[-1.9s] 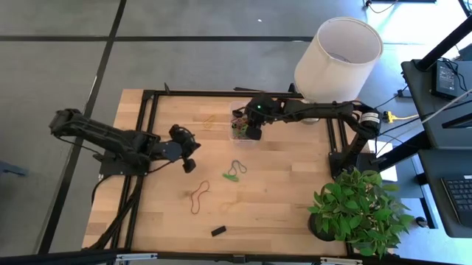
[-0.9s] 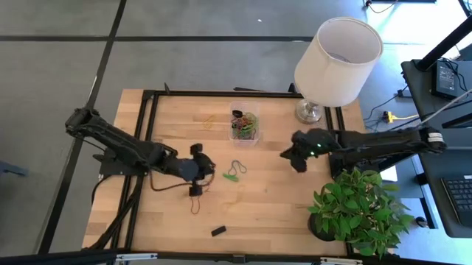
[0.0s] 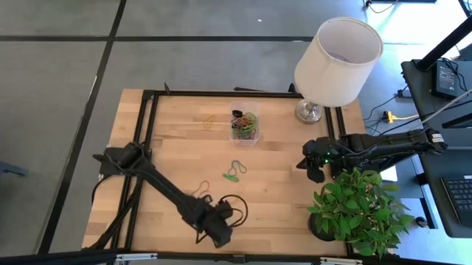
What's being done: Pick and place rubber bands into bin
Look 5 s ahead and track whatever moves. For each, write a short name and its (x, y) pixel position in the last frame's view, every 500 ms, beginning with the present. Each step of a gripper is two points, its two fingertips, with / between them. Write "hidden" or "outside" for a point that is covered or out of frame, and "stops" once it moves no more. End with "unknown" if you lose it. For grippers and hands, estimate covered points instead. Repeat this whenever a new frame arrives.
robot's left gripper: (221, 220)/(222, 223) (214, 229)/(219, 237) (217, 222)/(217, 222) (230, 145)/(230, 145) (243, 127)/(243, 128) (243, 131)/(242, 134) (245, 118)/(245, 123) (223, 129)/(223, 129) (204, 151)/(204, 151) (192, 155)/(192, 155) (192, 156)/(192, 156)
robot's right gripper: (297, 168)/(297, 167) (297, 168)/(297, 167) (296, 168)/(296, 167) (289, 163)/(289, 163) (288, 152)/(288, 151) (288, 149)/(288, 149) (288, 149)/(288, 149) (286, 149)/(286, 148) (264, 150)/(264, 150) (245, 166)/(246, 162) (239, 172)/(244, 164)

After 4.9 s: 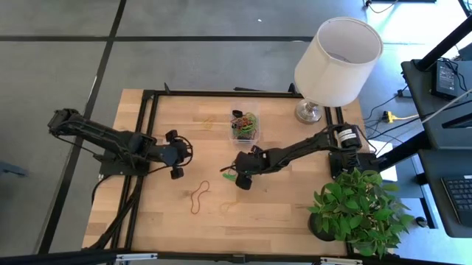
grey-blue rubber band: (237, 168) hidden hidden hidden hidden hidden hidden hidden (236, 128) stops
robot's left gripper: (192, 155)/(192, 155) (192, 157)/(192, 157) (191, 158)/(191, 158) (191, 158)/(191, 158) (190, 158)/(190, 158) (192, 154)/(192, 154) (200, 160)/(200, 160) (215, 163)/(215, 163) (204, 131)/(204, 131) (202, 117)/(205, 122) (208, 123)/(210, 127)
robot's right gripper: (239, 172)/(243, 164) (243, 173)/(244, 170) (229, 169)/(229, 169) (227, 136)/(227, 135) (242, 109)/(242, 109) (244, 122)/(244, 122) (242, 130)/(243, 124) (247, 120)/(248, 115) (253, 122)/(254, 120) (251, 143)/(251, 143) (272, 162)/(272, 162)

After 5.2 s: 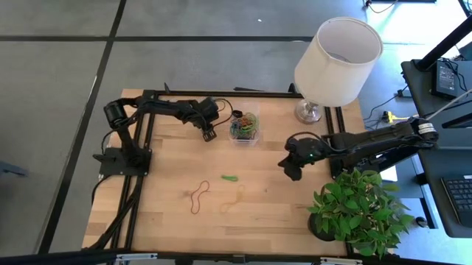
robot's left gripper: (210, 125)/(212, 129) (217, 127)/(217, 127) (237, 112)/(237, 112) (249, 116)/(249, 116) (252, 115)/(254, 117) (252, 116)/(254, 119) (231, 138)/(231, 138) (208, 163)/(208, 163) (197, 178)/(197, 178) (193, 184)/(193, 184) (196, 176)/(196, 176)
robot's right gripper: (278, 165)/(278, 165) (288, 170)/(288, 170) (288, 172)/(288, 172) (289, 176)/(289, 176) (289, 177)/(289, 176) (288, 176)/(288, 176) (273, 166)/(273, 166) (248, 174)/(248, 174) (231, 181)/(231, 179) (232, 179)/(233, 172) (235, 181)/(236, 176)

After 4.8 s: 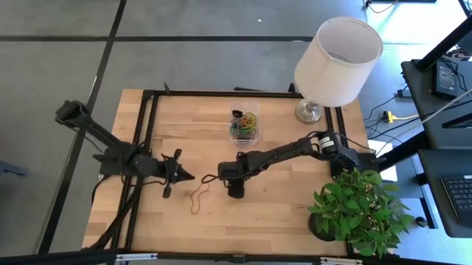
robot's left gripper: (195, 179)/(195, 179) (198, 172)/(198, 172) (201, 163)/(201, 163) (204, 156)/(204, 156) (206, 162)/(206, 162) (203, 177)/(203, 177) (213, 191)/(213, 191) (230, 198)/(230, 198) (230, 198)/(230, 198) (229, 191)/(230, 194) (195, 189)/(201, 194)
robot's right gripper: (234, 181)/(236, 175) (235, 175)/(236, 175) (246, 125)/(246, 125) (252, 109)/(253, 108) (252, 113)/(257, 106) (257, 135)/(259, 132) (272, 169)/(272, 168) (286, 177)/(286, 177) (282, 180)/(282, 180) stops

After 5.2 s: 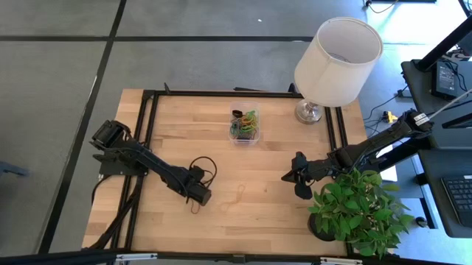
red rubber band: (199, 197) (199, 197) (220, 171) (230, 144) (240, 118) stops
robot's left gripper: (192, 188)/(199, 192) (196, 191)/(197, 191) (222, 163)/(222, 163) (242, 104)/(242, 104) (240, 112)/(240, 112) (239, 108)/(241, 113) (227, 120)/(230, 126) (209, 153)/(210, 156) (192, 166)/(192, 166) (187, 168)/(187, 168) (187, 168)/(187, 168)
robot's right gripper: (282, 180)/(282, 179) (282, 180)/(282, 179) (281, 177)/(281, 176) (277, 161)/(277, 161) (276, 152)/(276, 152) (276, 152)/(276, 152) (276, 153)/(276, 152) (261, 161)/(262, 156) (241, 184)/(240, 179) (242, 189)/(243, 184) (245, 187)/(245, 186)

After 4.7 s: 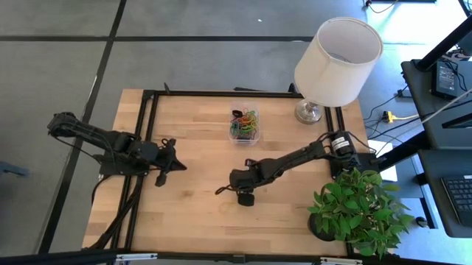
pale yellow rubber band: (233, 199) (241, 188) (251, 147) (244, 130) (243, 127) (244, 125) (244, 124) (244, 123) hidden hidden hidden
robot's left gripper: (187, 169)/(187, 169) (188, 164)/(188, 164) (192, 162)/(192, 162) (197, 161)/(197, 161) (197, 158)/(197, 158) (198, 153)/(198, 153) (202, 145)/(202, 145) (192, 146)/(192, 146) (187, 152)/(187, 152) (187, 154)/(187, 154) (187, 157)/(187, 157)
robot's right gripper: (245, 187)/(245, 185) (244, 179)/(244, 179) (248, 141)/(248, 141) (246, 113)/(246, 113) (245, 117)/(246, 116) (250, 117)/(252, 113) (248, 119)/(250, 115) (246, 125)/(248, 122) (244, 130)/(247, 127) (242, 138)/(244, 135) (244, 156)/(247, 152)

